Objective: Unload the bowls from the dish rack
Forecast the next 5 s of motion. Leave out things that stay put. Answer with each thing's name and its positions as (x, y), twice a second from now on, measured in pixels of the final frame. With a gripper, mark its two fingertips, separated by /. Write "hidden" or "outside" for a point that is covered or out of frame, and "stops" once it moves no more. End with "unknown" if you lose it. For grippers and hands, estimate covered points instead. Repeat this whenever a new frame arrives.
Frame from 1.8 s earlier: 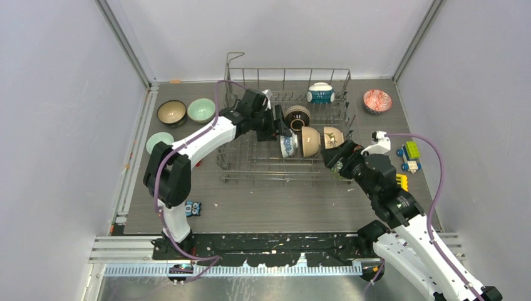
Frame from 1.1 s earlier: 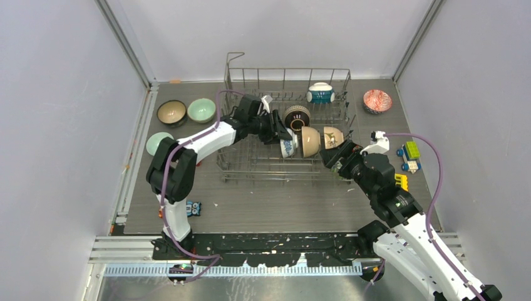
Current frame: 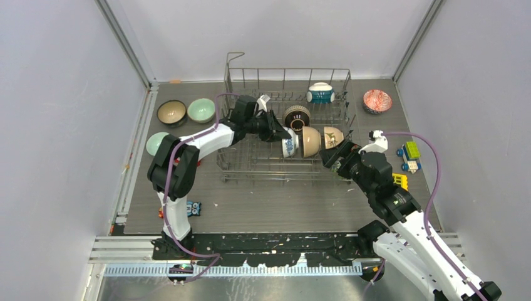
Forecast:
blue and white floral bowl: (290, 143) (291, 142) (291, 141) (290, 140) (291, 137) (292, 123) (293, 115) (295, 105) (289, 113) (270, 133) (250, 148)
robot's left gripper: (288, 138)/(290, 137) (289, 136)/(290, 135) (290, 135)/(291, 133) (290, 133)/(291, 132) (289, 132)/(290, 131) (291, 113)/(291, 113) (292, 111)/(292, 110) (293, 98)/(293, 97) (287, 106)/(287, 106) (271, 143)/(272, 144) (251, 166)/(252, 168)
robot's right gripper: (321, 151)/(340, 159) (321, 151)/(340, 159) (321, 151)/(341, 159) (323, 152)/(342, 160) (324, 153)/(344, 161) (327, 153)/(348, 161) (329, 151)/(350, 158) (332, 146)/(353, 153) (336, 139)/(358, 145) (325, 128)/(347, 134) (297, 124)/(317, 124)

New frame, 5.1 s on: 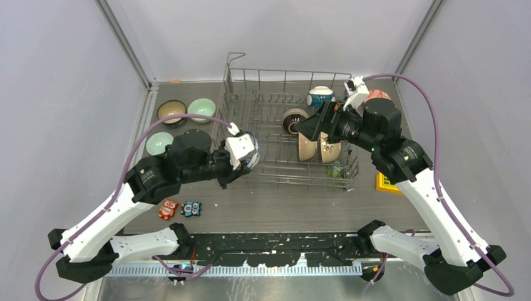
blue and white floral bowl: (247, 150) (254, 165) (260, 179) (262, 190) (264, 191) (263, 190) (267, 185) (293, 162) (340, 128) (388, 102) (383, 122)
robot's left gripper: (250, 168)/(251, 170) (256, 184)/(256, 186) (255, 197)/(255, 198) (255, 208)/(254, 209) (255, 209)/(254, 210) (255, 208)/(254, 210) (262, 189)/(251, 218) (258, 160)/(265, 195) (263, 161)/(285, 182) (242, 166)/(268, 179) (238, 173)/(263, 184)
robot's right gripper: (296, 125)/(316, 124) (286, 130)/(307, 129) (277, 155)/(299, 146) (277, 177)/(293, 165) (267, 179)/(278, 172) (269, 180)/(273, 177) (275, 178)/(277, 177) (300, 159)/(302, 158) (369, 122)/(372, 122) (406, 115)/(408, 117) (395, 135)/(396, 136)

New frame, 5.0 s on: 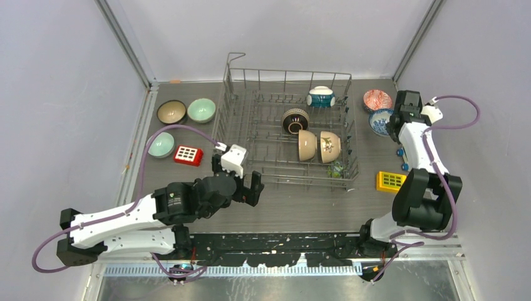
robot's left gripper: (238, 173)/(263, 184) (241, 175)/(266, 186) (239, 174)/(265, 185) (238, 174)/(264, 185) (237, 174)/(263, 185) (242, 174)/(268, 185) (250, 157)/(276, 171) (274, 140)/(299, 148) (291, 137)/(311, 135) (296, 139)/(310, 134) (298, 143)/(309, 139)
robot's right gripper: (395, 135)/(396, 136) (391, 139)/(392, 141) (389, 142)/(390, 143) (389, 140)/(390, 142) (386, 135)/(395, 149) (394, 114)/(405, 135) (356, 92)/(375, 109) (343, 134)/(361, 146) (340, 151)/(358, 161) (338, 152)/(357, 161) (334, 151)/(354, 160)

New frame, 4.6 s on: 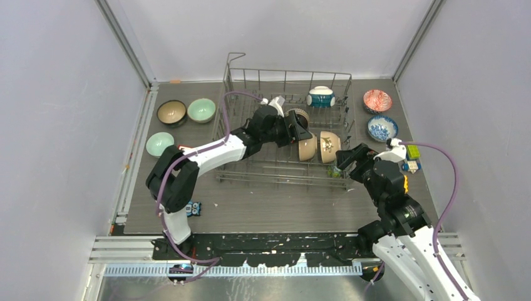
robot's right gripper: (338, 152)/(356, 161) (333, 149)/(353, 157) (331, 144)/(353, 151) (338, 137)/(361, 145) (337, 145)/(360, 154) (337, 144)/(359, 153) (333, 145)/(355, 153) (330, 143)/(352, 151) (331, 144)/(353, 152) stops

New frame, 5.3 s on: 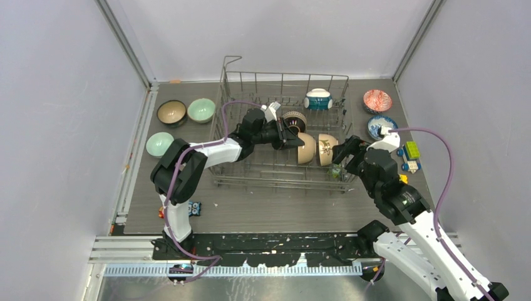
plain beige bowl with white inside: (306, 149) (306, 149) (307, 150) (307, 150) (309, 148) (310, 147) (312, 141) (314, 130) (309, 127) (289, 138) (265, 164)
robot's left gripper: (302, 143)/(303, 142) (303, 141)/(303, 141) (305, 143)/(306, 142) (305, 143)/(305, 142) (306, 141)/(306, 141) (306, 140)/(307, 139) (307, 138)/(307, 138) (307, 123)/(307, 122) (307, 120)/(307, 120) (288, 135)/(288, 136) (261, 183)/(262, 184)
robot's right gripper: (334, 147)/(356, 155) (343, 151)/(366, 161) (350, 152)/(369, 165) (349, 154)/(362, 163) (347, 153)/(364, 164) (348, 153)/(364, 165) (350, 154)/(365, 165) (350, 155)/(365, 167) (349, 142)/(368, 156) (345, 120)/(366, 130) (300, 129)/(318, 129)

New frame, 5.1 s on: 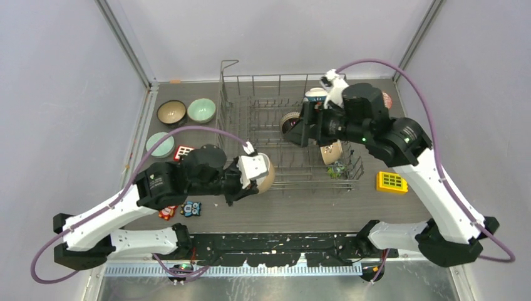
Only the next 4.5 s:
plain beige bowl with white inside: (258, 173) (259, 185) (258, 189) (261, 189) (266, 195) (268, 199) (270, 202) (270, 202) (284, 189) (323, 149)
robot's left gripper: (258, 189)/(259, 190) (262, 205)/(262, 207) (260, 207)/(260, 209) (260, 206)/(260, 208) (263, 212)/(263, 214) (262, 217)/(261, 219) (263, 219)/(262, 220) (263, 219)/(262, 221) (269, 198)/(262, 225) (258, 179)/(265, 211)
robot's right gripper: (285, 136)/(305, 133) (281, 153)/(302, 147) (286, 173)/(307, 166) (284, 175)/(304, 167) (278, 186)/(295, 176) (278, 187)/(290, 177) (274, 191)/(284, 181) (276, 193)/(281, 188) (282, 188)/(283, 188) (327, 145)/(328, 144)

